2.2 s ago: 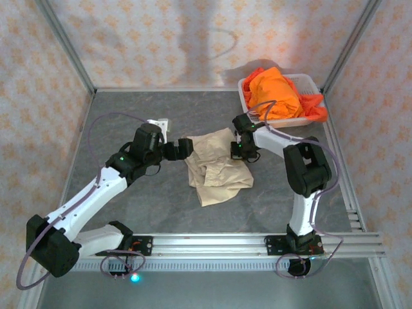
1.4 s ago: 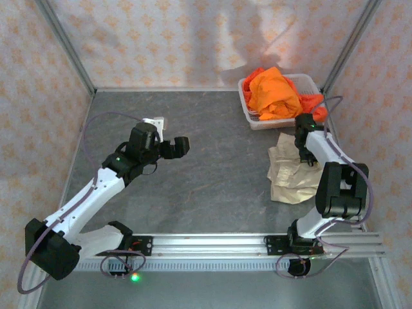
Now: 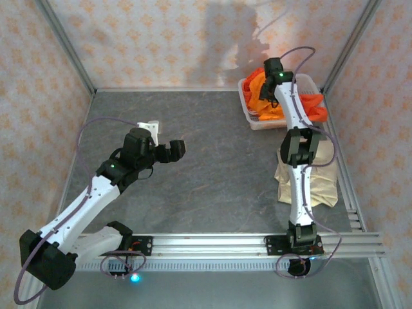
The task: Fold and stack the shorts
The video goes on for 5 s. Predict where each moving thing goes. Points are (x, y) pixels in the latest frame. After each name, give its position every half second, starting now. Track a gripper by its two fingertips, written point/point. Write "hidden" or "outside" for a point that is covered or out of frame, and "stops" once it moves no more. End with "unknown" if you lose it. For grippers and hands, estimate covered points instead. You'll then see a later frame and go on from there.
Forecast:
orange drawstring shorts: (274, 95) (274, 88) (274, 88) (270, 109) (267, 130) (252, 145) (221, 150) (190, 156) (191, 158) (193, 161) (194, 162)
robot's left gripper: (160, 144)/(182, 143) (159, 144)/(181, 143) (159, 145)/(180, 144) (159, 146)/(180, 145) (159, 146)/(181, 145) (159, 146)/(181, 146) (132, 132)/(155, 125) (124, 128)/(147, 120) (140, 149)/(160, 140) (121, 150)/(138, 135) (121, 150)/(138, 136)
robot's right gripper: (266, 97)/(280, 100) (281, 79)/(282, 80) (283, 81)/(284, 81) (287, 82)/(288, 82) (279, 142)/(281, 142) (247, 148)/(248, 148) (185, 124)/(186, 124) (208, 141)/(218, 138) (210, 163)/(228, 153) (166, 188)/(181, 178) (171, 194)/(185, 187)

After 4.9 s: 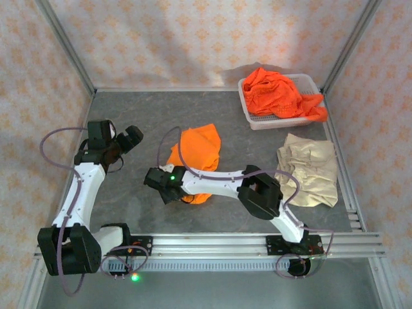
orange drawstring shorts: (194, 163) (195, 157) (187, 150) (199, 153) (214, 158) stops
robot's left gripper: (121, 149)/(138, 134) (122, 154)/(139, 139) (121, 150)/(138, 136) (122, 143)/(138, 129) (158, 141)/(177, 133) (183, 138)/(198, 129) (191, 138)/(201, 130) (194, 133)/(201, 128) (191, 134)/(199, 129) (193, 129)/(200, 124) (197, 131)/(198, 130)
robot's right gripper: (170, 195)/(183, 188) (179, 189)/(183, 188) (161, 147)/(161, 147) (225, 143)/(225, 143) (252, 156)/(252, 156) stops

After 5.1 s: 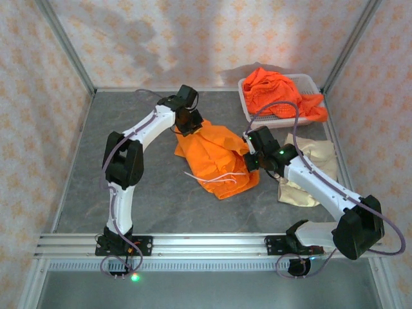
orange drawstring shorts: (215, 158) (192, 128) (167, 110) (156, 130) (176, 161) (183, 165) (190, 168) (189, 166) (184, 157) (180, 150) (180, 150)
robot's left gripper: (198, 129)/(198, 129) (177, 82)/(177, 82) (115, 41)/(115, 41) (94, 31)/(94, 31) (148, 69)/(149, 69) (137, 101)/(153, 95) (150, 139)/(164, 133) (155, 135)/(159, 132) (151, 113)/(154, 111) (123, 97)/(141, 85) (114, 178)/(132, 160)
robot's right gripper: (251, 158)/(251, 158) (244, 130)/(245, 130) (217, 108)/(217, 108) (207, 109)/(207, 109) (233, 132)/(234, 132) (231, 128)/(233, 128) (231, 131)/(233, 131) (231, 133)/(234, 132) (228, 128)/(232, 127) (219, 117)/(236, 115) (229, 151)/(248, 155)

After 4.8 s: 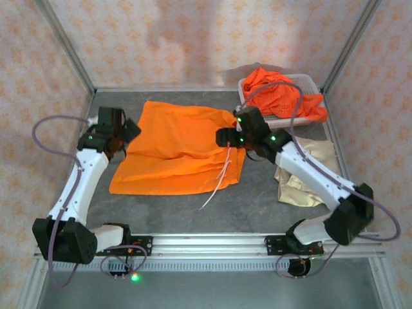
orange drawstring shorts: (180, 150) (180, 150) (180, 150) (180, 152) (181, 151) (182, 141) (177, 134) (169, 114) (168, 88) (173, 113) (175, 132)
robot's left gripper: (112, 146)/(132, 129) (116, 196)/(130, 175) (127, 196)/(135, 182) (129, 192)/(129, 191) (131, 183)/(131, 183) (128, 169)/(128, 169) (110, 138)/(110, 138) (112, 102)/(112, 102) (79, 50)/(79, 50) (99, 98)/(99, 98) (98, 109)/(98, 109)
robot's right gripper: (220, 136)/(240, 135) (236, 163)/(251, 173) (237, 167)/(247, 179) (233, 171)/(243, 183) (227, 177)/(234, 186) (226, 168)/(226, 168) (231, 150)/(231, 150) (224, 109)/(224, 109) (230, 56)/(230, 56) (234, 89)/(234, 89) (235, 100)/(235, 100)

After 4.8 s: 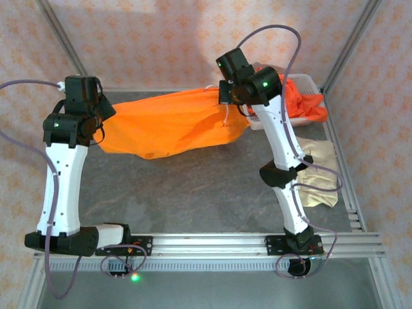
orange drawstring shorts: (173, 123) (178, 146) (179, 149) (164, 116) (148, 82) (160, 131) (166, 149) (169, 146) (175, 144) (178, 144) (178, 144)
robot's left gripper: (97, 107)/(97, 107) (114, 128)/(114, 128) (119, 116)/(119, 116) (81, 50)/(81, 50) (57, 53)/(57, 53) (92, 120)/(92, 120) (110, 132)/(110, 132) (123, 105)/(123, 105) (135, 103)/(149, 100) (128, 109)/(151, 100) (141, 146)/(161, 137)
robot's right gripper: (232, 94)/(232, 94) (245, 145)/(245, 145) (235, 137)/(235, 137) (224, 59)/(224, 59) (222, 60)/(222, 60) (217, 113)/(217, 113) (234, 144)/(234, 144) (232, 142)/(232, 142) (229, 131)/(244, 135) (218, 120)/(240, 128) (197, 137)/(216, 144)

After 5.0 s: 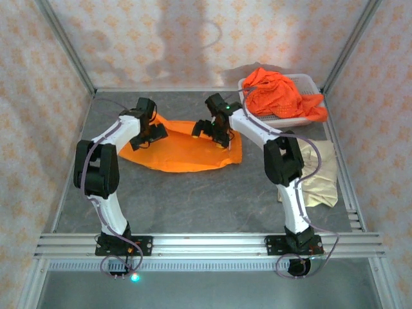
orange drawstring shorts: (178, 144) (178, 148) (177, 149) (179, 150) (181, 151) (183, 152) (185, 152) (188, 153) (220, 153) (220, 151) (212, 148)
robot's left gripper: (141, 145)/(161, 137) (137, 167)/(156, 157) (131, 117)/(149, 102) (150, 131)/(165, 118) (145, 128)/(163, 117) (140, 139)/(160, 130) (141, 147)/(161, 138) (139, 144)/(159, 135) (136, 142)/(156, 134) stops
robot's right gripper: (196, 137)/(216, 145) (209, 120)/(226, 131) (205, 123)/(223, 133) (205, 148)/(223, 158) (213, 154)/(232, 164) (239, 146)/(255, 153) (234, 154)/(244, 159) (241, 154)/(241, 154) (271, 136)/(272, 136) (270, 122)/(270, 122) (203, 137)/(210, 135)

